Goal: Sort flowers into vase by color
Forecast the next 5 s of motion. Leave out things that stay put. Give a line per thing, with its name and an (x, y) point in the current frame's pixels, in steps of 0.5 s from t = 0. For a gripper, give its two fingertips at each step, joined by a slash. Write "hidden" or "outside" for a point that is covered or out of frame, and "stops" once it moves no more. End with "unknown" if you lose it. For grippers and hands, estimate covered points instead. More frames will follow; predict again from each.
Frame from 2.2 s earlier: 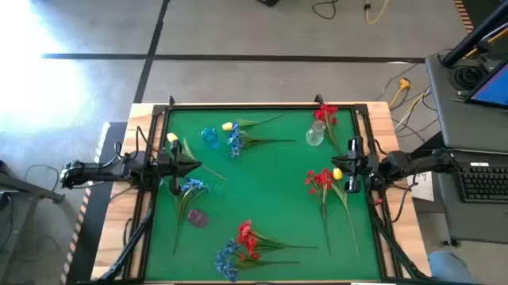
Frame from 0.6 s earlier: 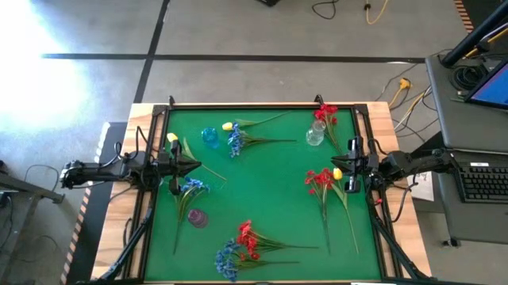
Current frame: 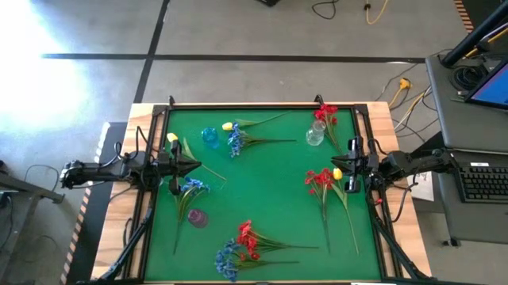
red flower bunch: (321, 199) (321, 199) (321, 199) (321, 199) (321, 199) (321, 199) (321, 199) (321, 199) (320, 200) (316, 202) (301, 194)
robot's left gripper: (200, 165)/(200, 165) (196, 158)/(196, 158) (192, 154)/(192, 154) (201, 157)/(201, 157) (210, 162)/(210, 162) (210, 159)/(210, 159) (206, 155)/(206, 155) (207, 157)/(207, 157) (208, 156)/(208, 156) (210, 157)/(210, 157) (213, 158)/(213, 158)
robot's right gripper: (326, 163)/(326, 162) (326, 163)/(326, 162) (326, 163)/(326, 162) (324, 157)/(324, 156) (309, 162)/(310, 161) (315, 183)/(316, 183) (319, 205)/(330, 199) (317, 206)/(330, 198) (314, 207)/(325, 199) (315, 205)/(320, 201) (317, 200)/(317, 200)

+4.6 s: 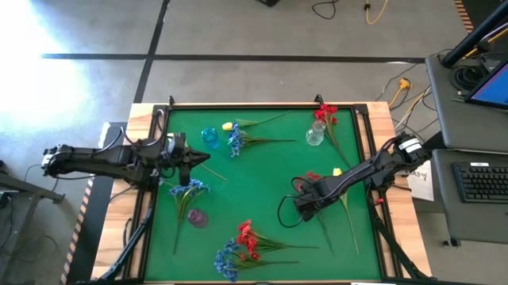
red flower bunch: (315, 203) (298, 191) (280, 180) (263, 169) (256, 167) (234, 174) (226, 177) (221, 178) (212, 181) (207, 184) (205, 186)
robot's left gripper: (210, 157)/(210, 157) (213, 159)/(213, 159) (212, 156)/(212, 156) (211, 155)/(211, 155) (208, 150)/(208, 150) (196, 144)/(196, 144) (184, 142)/(184, 142) (179, 140)/(179, 140) stops
robot's right gripper: (316, 204)/(319, 201) (314, 200)/(315, 199) (278, 190)/(278, 189) (258, 174)/(258, 173) (248, 176)/(248, 176) (222, 186)/(222, 185) (209, 189)/(209, 188) (208, 189)/(208, 189) (200, 193)/(200, 193) stops

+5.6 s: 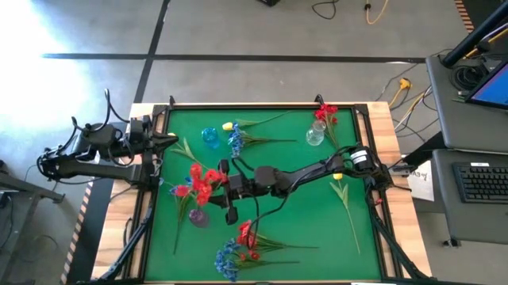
robot's right gripper: (198, 198)/(198, 192) (199, 205)/(197, 192) (200, 207)/(199, 186) (202, 206)/(200, 183) (210, 201)/(209, 178) (218, 193)/(217, 169) (241, 156)/(246, 135) (256, 150)/(259, 131) (259, 144)/(264, 128) (256, 148)/(260, 133) (256, 148)/(259, 137)

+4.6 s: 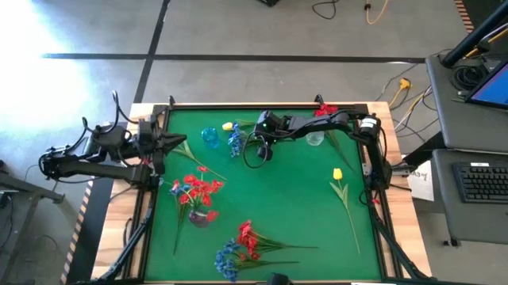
blue flower bunch: (252, 140) (252, 141) (251, 139) (246, 135) (246, 124) (270, 103) (294, 95) (317, 91) (334, 88) (337, 86) (333, 89)
robot's right gripper: (256, 149)/(260, 135) (256, 148)/(259, 139) (258, 143)/(258, 142) (252, 140)/(252, 140) (246, 129)/(246, 128) (267, 106)/(267, 106) (302, 91)/(302, 91) (324, 90)/(325, 90) stops

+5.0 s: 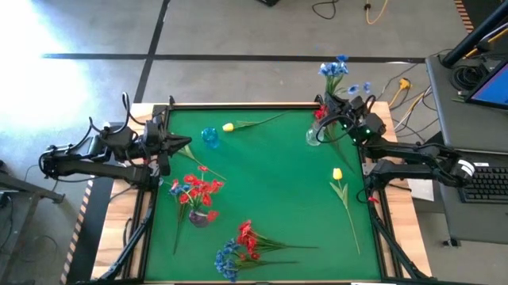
blue flower bunch: (333, 89) (331, 91) (326, 98) (319, 107) (320, 110) (319, 111) (318, 113) stops
robot's right gripper: (326, 91)/(326, 91) (324, 92)/(325, 92) (321, 95)/(325, 92) (316, 100)/(323, 94) (315, 104)/(324, 98) (316, 117)/(327, 112) (322, 122)/(334, 119) (325, 125)/(337, 122) (331, 118)/(343, 115) (328, 135)/(337, 133) (328, 157)/(339, 154)

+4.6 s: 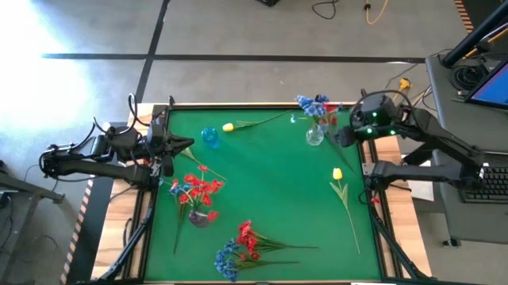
yellow tulip: (344, 203) (344, 203) (344, 203) (344, 203) (344, 203) (343, 202) (333, 200) (323, 198) (303, 185) (276, 156) (251, 136)
robot's right gripper: (329, 140)/(338, 138) (329, 161)/(340, 158) (332, 178)/(344, 172) (337, 187)/(350, 182) (336, 189)/(347, 184) (338, 187)/(344, 184) (336, 186)/(337, 186) (316, 183)/(317, 183) (296, 178)/(296, 178) (270, 150)/(270, 150) (247, 124)/(247, 124)

